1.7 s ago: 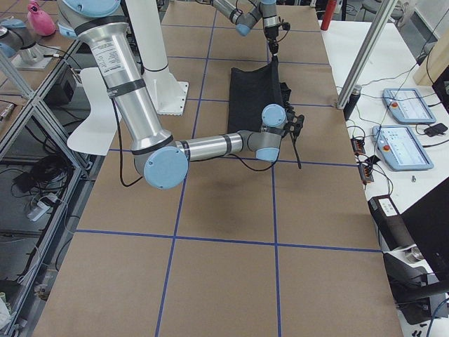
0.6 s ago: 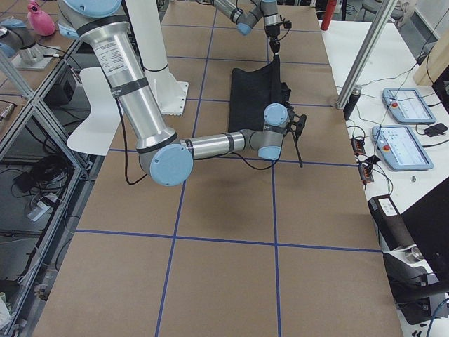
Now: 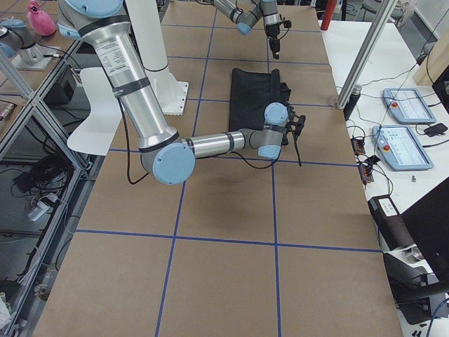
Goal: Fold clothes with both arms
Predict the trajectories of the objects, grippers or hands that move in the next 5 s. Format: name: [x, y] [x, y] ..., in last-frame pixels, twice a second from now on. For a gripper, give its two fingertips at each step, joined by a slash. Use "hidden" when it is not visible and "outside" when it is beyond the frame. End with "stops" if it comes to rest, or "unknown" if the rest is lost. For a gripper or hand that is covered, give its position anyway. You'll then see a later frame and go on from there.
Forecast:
black garment: [259, 106] [259, 107] [260, 107] [260, 107] [260, 107] [260, 107] [260, 107] [253, 106] [239, 104] [231, 103] [228, 103]
robot's left gripper: [275, 59]/[277, 60] [276, 53]/[280, 55] [276, 50]/[280, 51] [275, 48]/[279, 48] stops
robot's right gripper: [285, 119]/[281, 130] [280, 112]/[274, 129] [261, 105]/[253, 121] [246, 114]/[238, 128] [242, 122]/[234, 135] [240, 125]/[232, 139] [237, 130]/[232, 138] [229, 125]/[229, 126] [201, 102]/[200, 103] [183, 86]/[183, 88] [195, 79]/[191, 92]

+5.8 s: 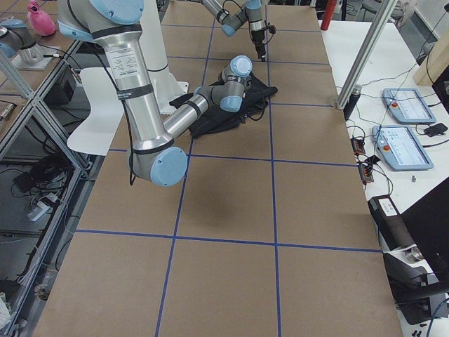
black garment: [224, 104] [224, 104] [224, 104] [224, 104] [225, 104] [229, 103] [237, 103] [245, 103] [251, 104] stops
robot's left gripper: [260, 59]/[263, 62] [251, 65]/[253, 68] [245, 66]/[247, 70] [245, 68]/[247, 71] [245, 70]/[246, 71] [247, 69]/[247, 70] [264, 70]/[264, 70] [281, 74]/[282, 74] [293, 79]/[293, 80] [298, 80]/[299, 80] [295, 69]/[299, 70]
robot's right gripper: [221, 77]/[216, 94] [226, 78]/[220, 94] [227, 78]/[221, 94] [227, 78]/[221, 94] [228, 78]/[222, 95] [230, 79]/[224, 95] [233, 78]/[227, 95] [235, 78]/[229, 95] [236, 78]/[230, 95] [239, 78]/[232, 95] [242, 74]/[236, 92]

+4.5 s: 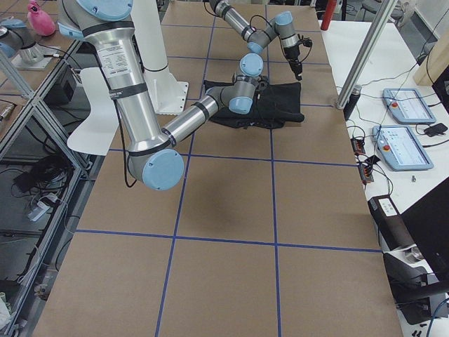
robot's left gripper: [298, 80]/[299, 80] [294, 68]/[299, 70] [287, 64]/[290, 66] [286, 64]/[290, 65] [282, 65]/[285, 66] [281, 65]/[284, 66] [280, 65]/[283, 66] [271, 63]/[273, 64] [264, 60]/[267, 62] [261, 59]/[263, 61] [252, 52]/[252, 56]
robot's right gripper: [239, 78]/[232, 95] [242, 74]/[236, 91] [244, 51]/[240, 70] [240, 38]/[239, 58] [237, 42]/[236, 63] [234, 42]/[234, 63] [233, 46]/[233, 67] [225, 59]/[223, 78] [222, 70]/[218, 87] [215, 80]/[212, 94] [210, 90]/[210, 102]

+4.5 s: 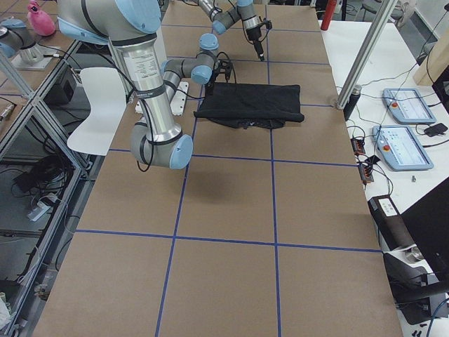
robot's left gripper: [261, 59]/[263, 61] [252, 52]/[252, 55] [248, 48]/[247, 52] stops
robot's right gripper: [214, 80]/[211, 94] [210, 91]/[210, 103] [209, 103]/[210, 113] [203, 108]/[205, 117] [199, 110]/[201, 117] [197, 110]/[199, 116] [196, 111]/[198, 117] [197, 113]/[199, 118] [202, 114]/[204, 119] [205, 120]/[207, 125] [206, 122]/[209, 127]

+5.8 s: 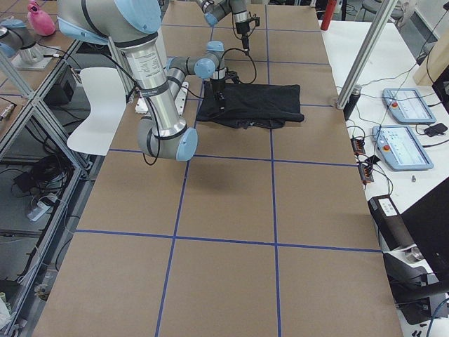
robot's right gripper: [218, 107]/[222, 112] [220, 110]/[224, 115] [221, 112]/[225, 118] [222, 111]/[226, 117] [221, 112]/[225, 119] [221, 115]/[225, 121] [226, 123]/[230, 129] [227, 127]/[230, 134] [231, 123]/[235, 131] [235, 114]/[239, 121] [238, 112]/[243, 118]

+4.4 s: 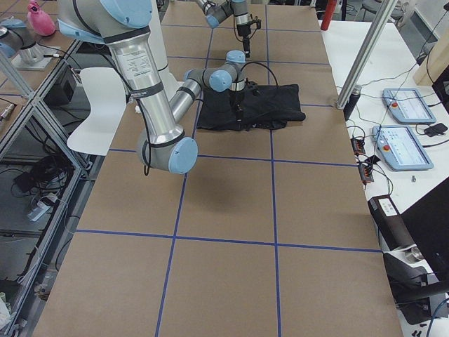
robot's right gripper: [234, 116]/[238, 123] [237, 111]/[242, 118] [243, 111]/[248, 117] [249, 113]/[254, 118] [253, 115]/[259, 121] [255, 116]/[260, 122] [262, 127]/[268, 133] [266, 126]/[272, 133] [263, 113]/[269, 120] [267, 106]/[273, 112] [267, 109]/[273, 115]

